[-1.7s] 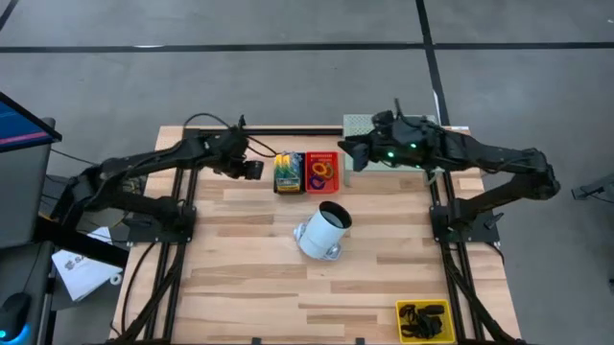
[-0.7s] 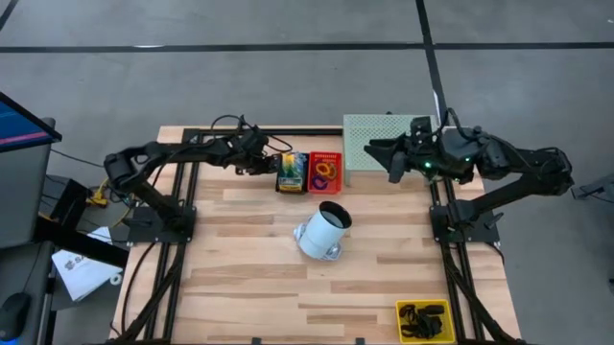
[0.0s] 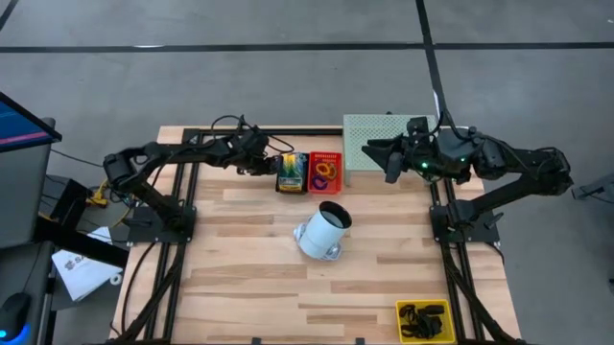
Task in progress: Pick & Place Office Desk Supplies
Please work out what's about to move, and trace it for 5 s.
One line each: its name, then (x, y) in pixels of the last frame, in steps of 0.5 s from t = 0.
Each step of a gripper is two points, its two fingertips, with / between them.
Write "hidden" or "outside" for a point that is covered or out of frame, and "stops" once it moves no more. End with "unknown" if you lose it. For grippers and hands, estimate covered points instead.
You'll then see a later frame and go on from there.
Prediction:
black bin with yellow-green boxes: (293, 172) (293, 172) (291, 170) (287, 164) (289, 149) (306, 132) (320, 131) (333, 134) (333, 138) stops
robot's left gripper: (272, 172)/(279, 172) (274, 172)/(279, 171) (278, 177)/(281, 176) (275, 168)/(275, 168) (276, 155)/(276, 155) (293, 136)/(293, 136) (325, 133)/(325, 133) (326, 138)/(326, 138) (323, 142)/(323, 142) stops
robot's right gripper: (362, 147)/(367, 142) (362, 147)/(367, 142) (361, 150)/(366, 144) (362, 151)/(367, 145) (368, 147)/(374, 142) (383, 143)/(390, 140) (390, 145)/(397, 143) (365, 147)/(376, 147) (348, 144)/(364, 144) (342, 143)/(359, 143) (342, 146)/(356, 146)

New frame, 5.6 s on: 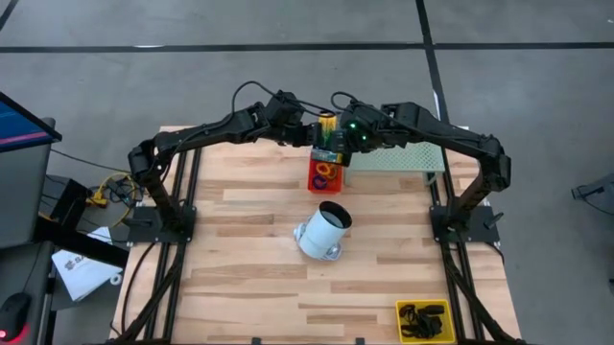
black bin with yellow-green boxes: (332, 141) (332, 149) (343, 142) (367, 127) (385, 125) (400, 131) (407, 127) (406, 138) stops
robot's left gripper: (322, 142)/(322, 142) (309, 130)/(313, 130) (282, 120)/(287, 120) (263, 132)/(266, 133) (256, 138)/(259, 140) (258, 137)/(261, 139) (258, 137)/(261, 138) (261, 138)/(263, 139) stops
robot's right gripper: (348, 144)/(349, 144) (349, 145)/(349, 145) (361, 137)/(361, 137) (382, 123)/(382, 123) (405, 121)/(405, 121) (414, 134)/(414, 134) (420, 131)/(420, 131) (420, 143)/(420, 144) (421, 139)/(424, 140) (426, 133)/(427, 134) (393, 142)/(393, 142)

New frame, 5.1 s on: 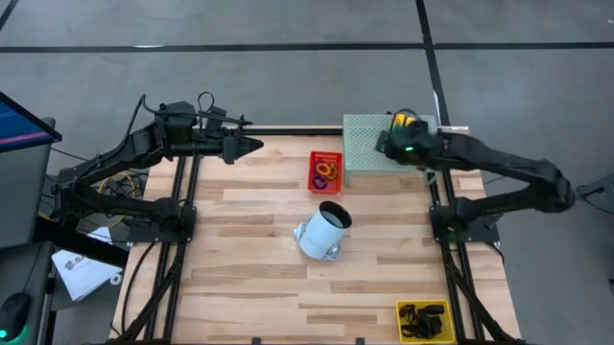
robot's right gripper: (385, 147)/(385, 147) (371, 143)/(371, 143) (373, 147)/(373, 147) (382, 149)/(382, 149) (388, 152)/(388, 152) (385, 151)/(385, 151) (382, 136)/(382, 136) (389, 135)/(389, 135) (397, 137)/(397, 137) (388, 137)/(388, 137) (336, 150)/(336, 150)

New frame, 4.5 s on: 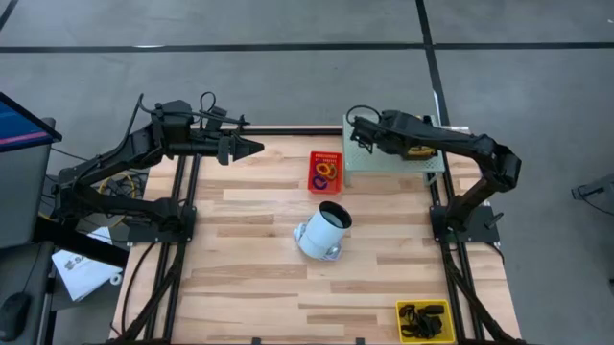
robot's left gripper: (264, 146)/(265, 147) (264, 151)/(264, 152) (261, 177)/(261, 180) (261, 195)/(261, 198) (266, 221)/(268, 223) (285, 264)/(287, 267) (282, 269)/(283, 273) (264, 281)/(264, 286) (255, 282)/(254, 288) stops
robot's right gripper: (388, 137)/(388, 137) (336, 150)/(336, 150) (338, 240)/(338, 240) (412, 283)/(413, 281) (438, 300)/(436, 285) (444, 309)/(448, 295) (419, 311)/(429, 306) (389, 333)/(398, 329) (395, 325)/(404, 323) stops

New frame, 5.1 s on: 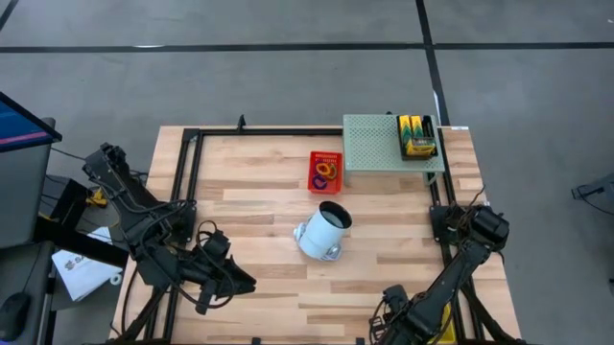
pale blue cylindrical holder: (322, 231) (322, 231) (322, 231) (320, 225) (316, 218) stops
yellow bin with black items: (425, 322) (412, 302) (400, 283) (379, 250) (356, 213) (352, 204) (364, 231) (380, 266) (373, 267) (366, 268) (360, 264)
robot's left gripper: (255, 283)/(254, 289) (255, 284)/(254, 289) (256, 283)/(255, 289) (256, 282)/(255, 288) (253, 278)/(251, 284) (244, 268)/(242, 274) stops
robot's right gripper: (397, 324)/(405, 322) (395, 326)/(398, 325) (383, 306)/(384, 306) (364, 272)/(364, 271) (338, 224)/(339, 224) (335, 210)/(335, 210) (339, 231)/(339, 231) (356, 276)/(357, 276) (351, 275)/(351, 275) (345, 268)/(345, 268) (358, 298)/(358, 298)

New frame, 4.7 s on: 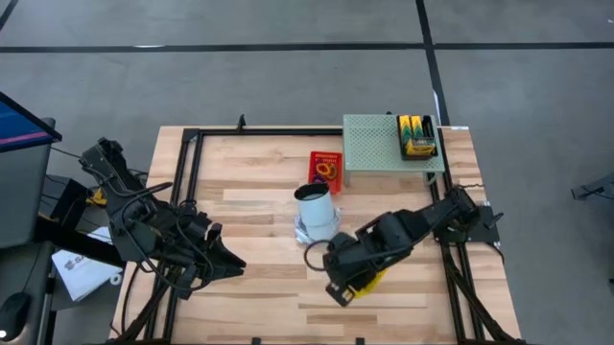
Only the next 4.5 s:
yellow bin with black items: (364, 268) (358, 260) (352, 252) (346, 244) (331, 181) (343, 133) (351, 131) (359, 128) (364, 126) (368, 122)
robot's left gripper: (245, 266)/(243, 272) (246, 260)/(244, 266) (253, 252)/(252, 257) (264, 249)/(264, 254) (269, 243)/(269, 247) (269, 242)/(270, 246) (269, 241)/(270, 245) (272, 240)/(272, 244) (270, 252)/(270, 257) (270, 252)/(270, 257)
robot's right gripper: (349, 282)/(349, 281) (371, 314)/(371, 313) (379, 323)/(379, 323) (362, 269)/(362, 268) (342, 208)/(342, 207) (340, 153)/(340, 153) (343, 132)/(343, 131) (341, 135)/(341, 135) (344, 131)/(344, 131) (346, 129)/(347, 129)

